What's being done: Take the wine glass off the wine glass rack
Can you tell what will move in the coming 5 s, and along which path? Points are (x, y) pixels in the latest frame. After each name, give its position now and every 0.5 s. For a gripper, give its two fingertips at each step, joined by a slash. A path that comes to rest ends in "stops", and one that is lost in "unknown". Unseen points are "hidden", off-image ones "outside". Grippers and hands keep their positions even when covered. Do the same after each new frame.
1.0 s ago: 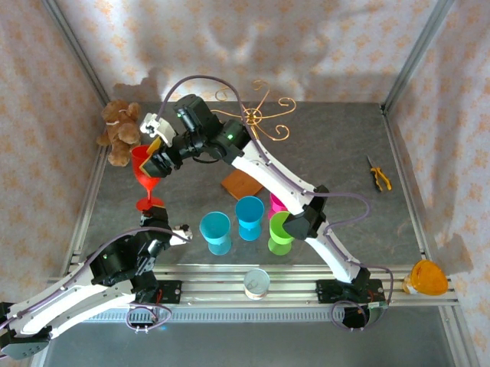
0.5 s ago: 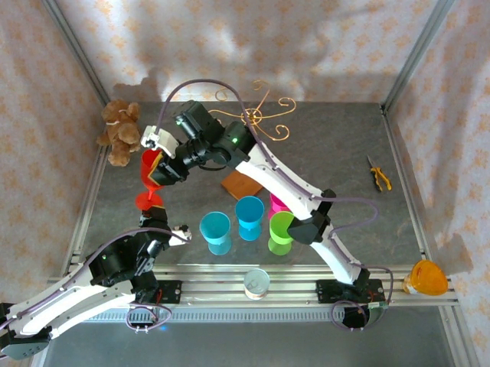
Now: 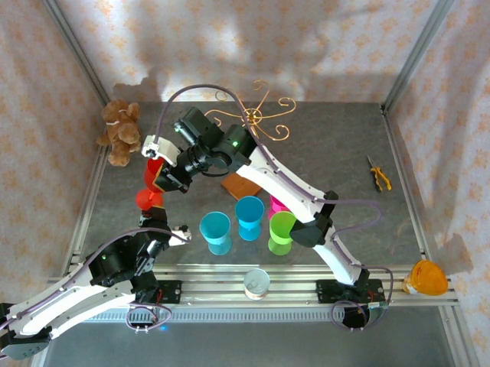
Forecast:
red plastic wine glass: (154, 180) (155, 181) (156, 182) (161, 179) (169, 177) (173, 178) (178, 179) (183, 185) (187, 189) (191, 191) (193, 195)
robot's left gripper: (160, 208)/(160, 208) (160, 206)/(159, 210) (161, 195)/(157, 217) (155, 193)/(154, 217) (139, 195)/(144, 218) (122, 196)/(132, 216) (110, 197)/(126, 215) (103, 196)/(122, 212) stops
robot's right gripper: (155, 187)/(156, 185) (156, 188)/(156, 188) (156, 187)/(157, 187) (160, 183)/(160, 182) (165, 176)/(165, 176) (170, 178)/(170, 177) (172, 182)/(172, 181) (171, 188)/(171, 188) (177, 188)/(177, 187) (179, 192)/(179, 192) (180, 196)/(181, 195)

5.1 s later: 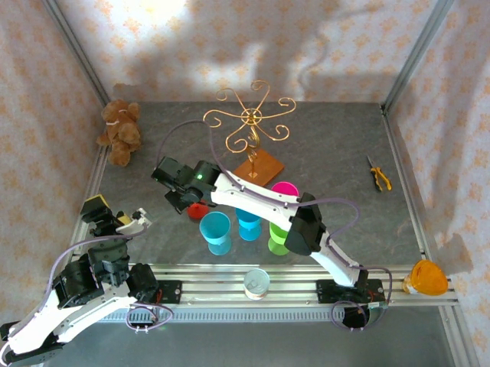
robot's left gripper: (99, 195)/(119, 211) (99, 195)/(119, 211) (99, 195)/(119, 211) (100, 195)/(119, 211) (102, 194)/(122, 210) (107, 189)/(132, 206) (111, 183)/(141, 200) (118, 176)/(154, 190) (116, 176)/(153, 179) (119, 175)/(153, 171) (129, 176)/(160, 170)
robot's right gripper: (181, 197)/(182, 196) (184, 199)/(184, 199) (181, 202)/(187, 197) (179, 202)/(189, 194) (177, 189)/(188, 180) (184, 189)/(196, 179) (241, 207)/(253, 201) (293, 198)/(312, 197) (323, 185)/(345, 190) (334, 175)/(361, 184) (339, 174)/(367, 185)

